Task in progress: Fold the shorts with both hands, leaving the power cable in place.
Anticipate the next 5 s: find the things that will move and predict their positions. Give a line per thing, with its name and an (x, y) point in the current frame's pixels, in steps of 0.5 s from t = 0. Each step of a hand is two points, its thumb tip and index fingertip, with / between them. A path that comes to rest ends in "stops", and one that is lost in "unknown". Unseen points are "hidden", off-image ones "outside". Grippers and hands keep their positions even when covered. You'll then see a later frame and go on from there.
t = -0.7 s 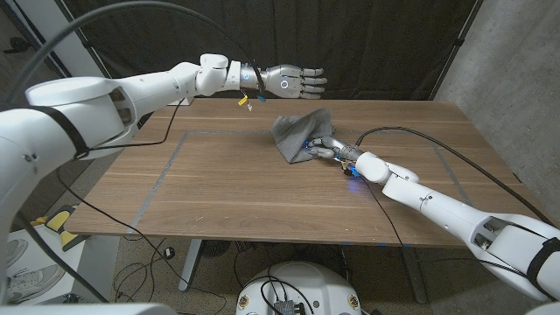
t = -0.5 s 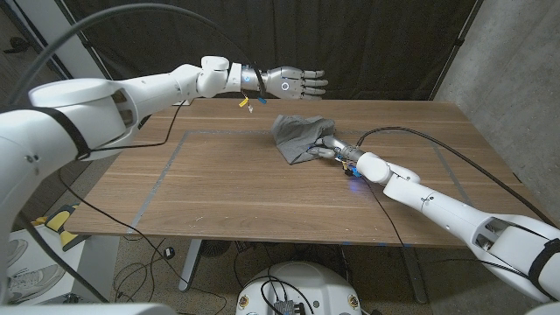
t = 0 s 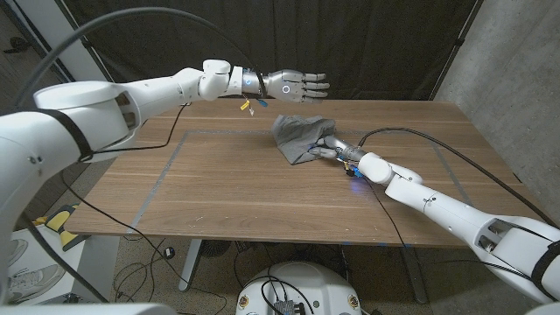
gray shorts: (302, 137) (308, 139) (314, 140) (325, 138) (334, 141) (336, 147) stops
left robot hand: (309, 94)/(322, 101) (315, 104)/(328, 108) (319, 111)/(332, 113) (315, 109)/(331, 108) (309, 109)/(325, 108) (301, 108)/(318, 108) (299, 100)/(315, 97) (295, 89)/(308, 79) (277, 78)/(287, 57) (258, 77)/(259, 58) (238, 77)/(231, 58)
right robot hand: (309, 150)/(313, 143) (319, 151)/(323, 145) (329, 152)/(334, 146) (339, 153)/(343, 146) (340, 155)/(344, 148) (322, 146)/(326, 137) (308, 126)/(309, 116) (302, 115)/(301, 107) (306, 113)/(305, 103) (316, 108)/(316, 99) (327, 102)/(327, 95)

